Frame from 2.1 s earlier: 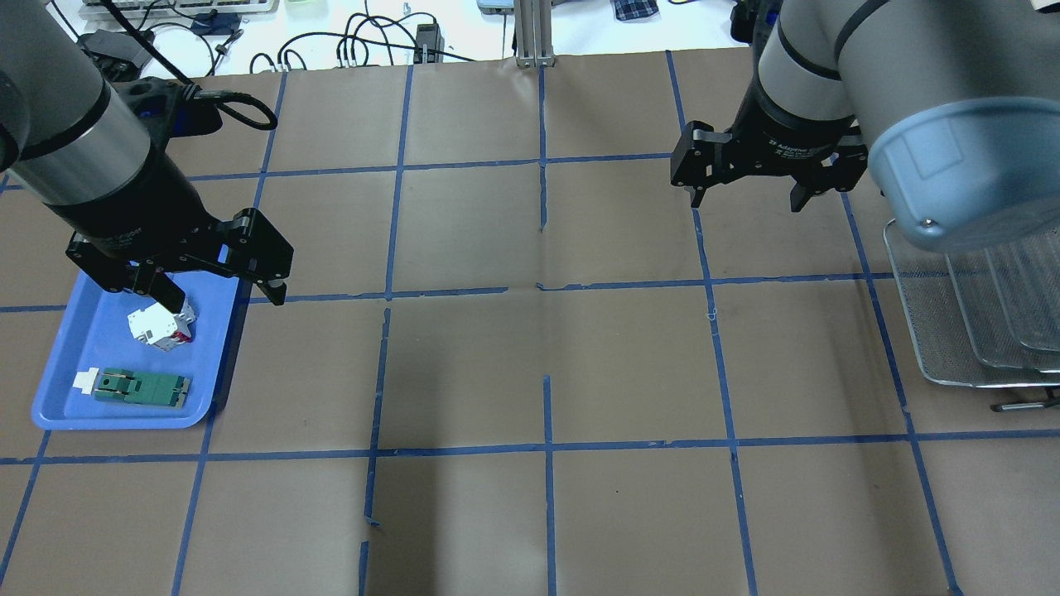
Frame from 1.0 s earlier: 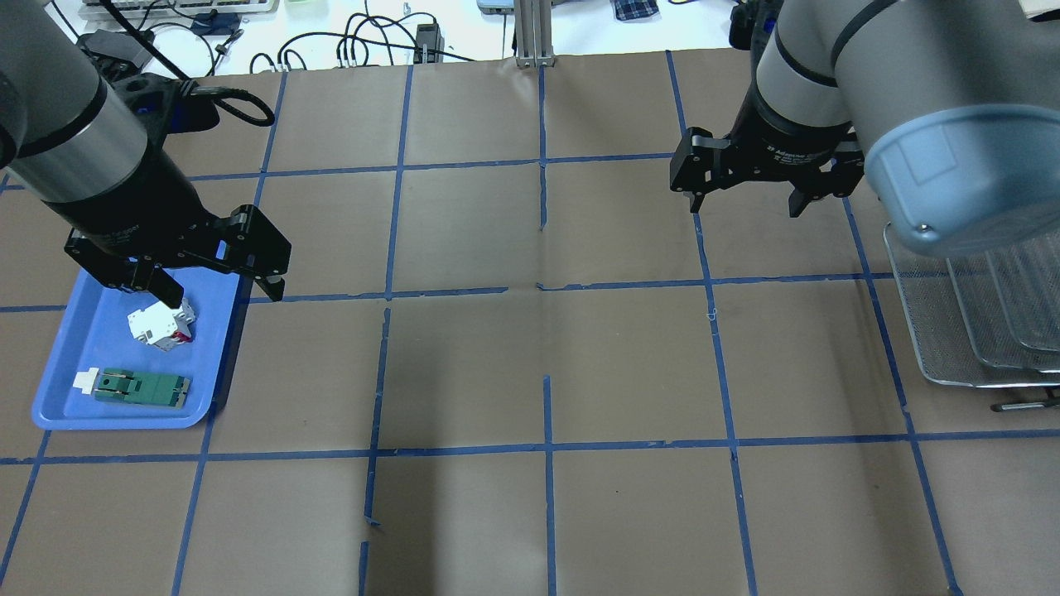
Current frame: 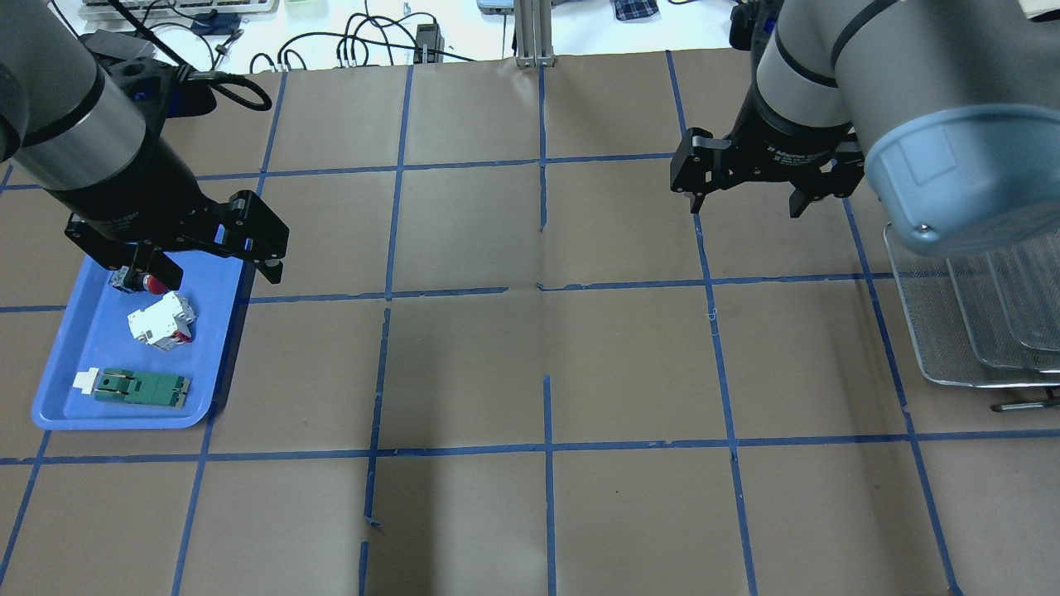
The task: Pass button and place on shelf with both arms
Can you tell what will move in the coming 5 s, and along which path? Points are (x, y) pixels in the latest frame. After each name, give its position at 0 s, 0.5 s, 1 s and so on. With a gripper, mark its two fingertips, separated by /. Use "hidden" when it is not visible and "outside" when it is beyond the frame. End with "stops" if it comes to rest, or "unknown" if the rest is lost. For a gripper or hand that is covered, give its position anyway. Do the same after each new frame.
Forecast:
robot's left gripper: (185, 282)/(276, 275) (157, 281)/(249, 256) (68, 280)/(141, 224) (33, 286)/(83, 225) (49, 291)/(87, 235) (75, 288)/(101, 235) (87, 284)/(112, 234) (104, 294)/(127, 246) (111, 299)/(134, 253) (104, 304)/(128, 258) (108, 307)/(130, 263)
robot's right gripper: (699, 204)/(790, 209) (700, 204)/(791, 208) (700, 204)/(791, 208) (701, 204)/(792, 208) (703, 203)/(795, 207) (704, 197)/(797, 202) (714, 187)/(809, 193) (722, 184)/(818, 191) (723, 185)/(818, 192) (731, 182)/(828, 189) (737, 191)/(837, 197)

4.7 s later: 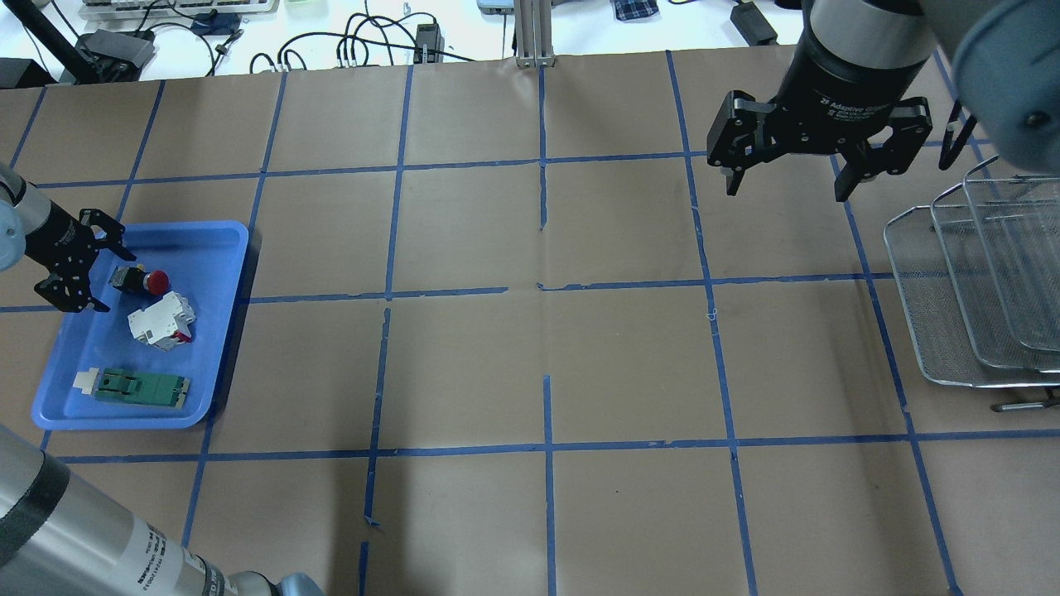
red push button: (139, 280) (138, 279) (133, 272) (142, 240) (211, 204) (339, 197) (484, 226) (578, 236) (616, 236) (630, 237) (640, 238)
robot's left gripper: (105, 307)/(129, 261) (113, 302)/(130, 268) (113, 286)/(123, 265) (107, 262)/(118, 239) (180, 216)/(190, 190) (334, 218)/(338, 190) (472, 253)/(473, 224) (552, 272)/(550, 242) (598, 268)/(595, 238) (609, 273)/(605, 242) (610, 271)/(606, 241)
robot's right gripper: (736, 186)/(835, 193) (738, 191)/(839, 198) (741, 192)/(841, 195) (727, 189)/(824, 192) (785, 167)/(881, 174) (835, 152)/(901, 178) (791, 107)/(819, 163) (717, 122)/(742, 179) (657, 172)/(687, 225) (625, 197)/(659, 248) (626, 221)/(659, 261)

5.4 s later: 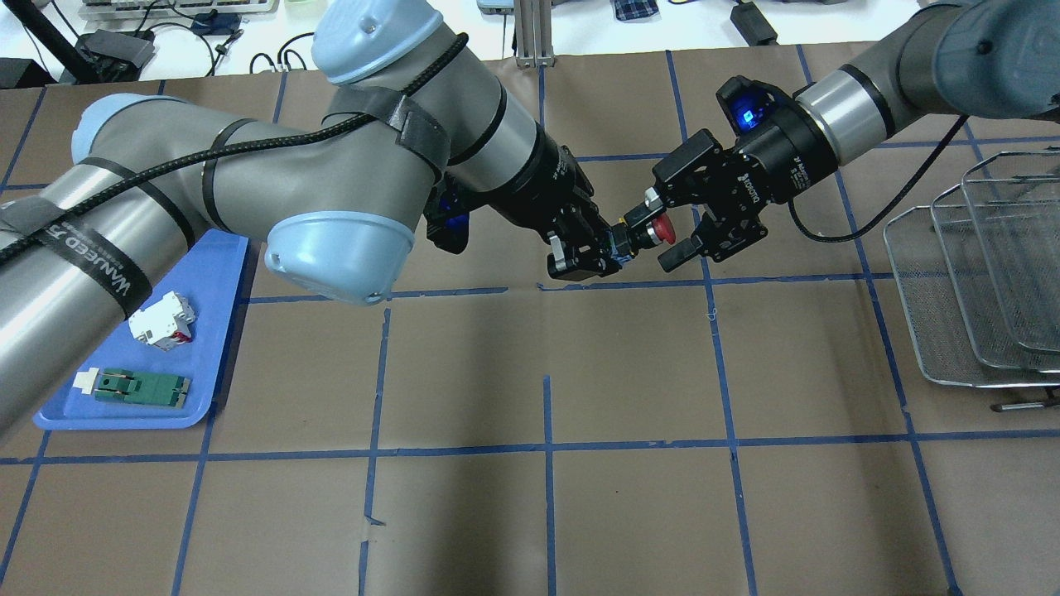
red push button: (641, 237) (642, 234) (644, 233) (645, 233) (657, 229) (810, 211) (971, 206) hidden hidden hidden hidden
robot's left gripper: (610, 270)/(607, 239) (612, 267)/(608, 236) (612, 266)/(608, 234) (609, 268)/(605, 232) (585, 262)/(580, 202) (405, 227)/(424, 175) (224, 235)/(295, 187) (168, 255)/(254, 215) (174, 252)/(263, 241) (212, 256)/(299, 258) (214, 262)/(301, 265)
robot's right gripper: (629, 225)/(661, 264) (628, 224)/(659, 262) (630, 236)/(647, 256) (632, 235)/(646, 252) (647, 233)/(661, 249) (801, 217)/(823, 221) (983, 207)/(1011, 204) outside outside outside outside

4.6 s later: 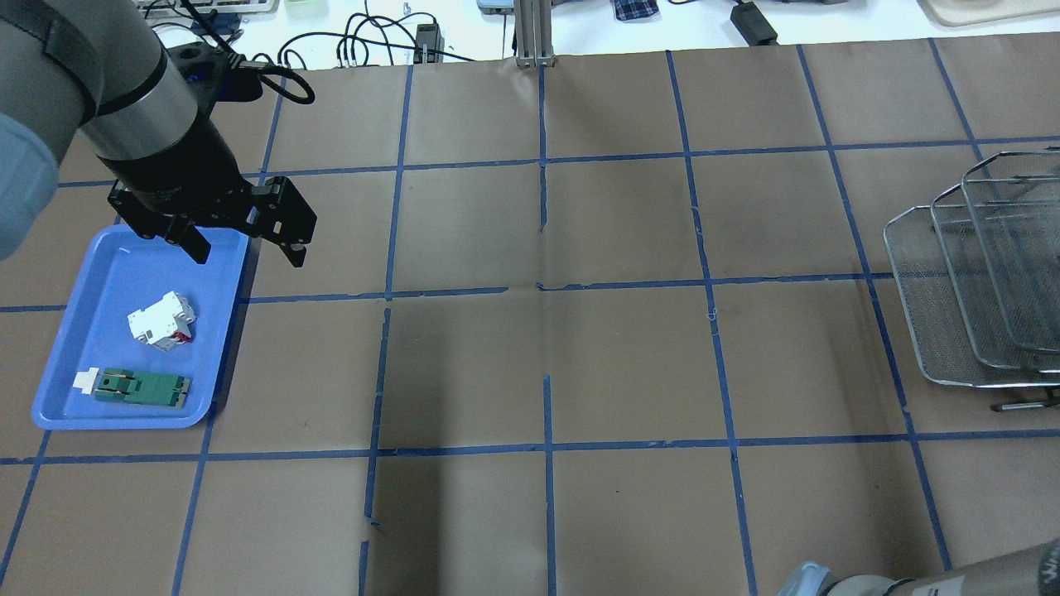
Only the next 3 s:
robot's right gripper: outside outside (1002, 155)/outside (828, 121)/(920, 93) (735, 126)/(834, 119) (734, 157)/(831, 155) (733, 163)/(829, 162)

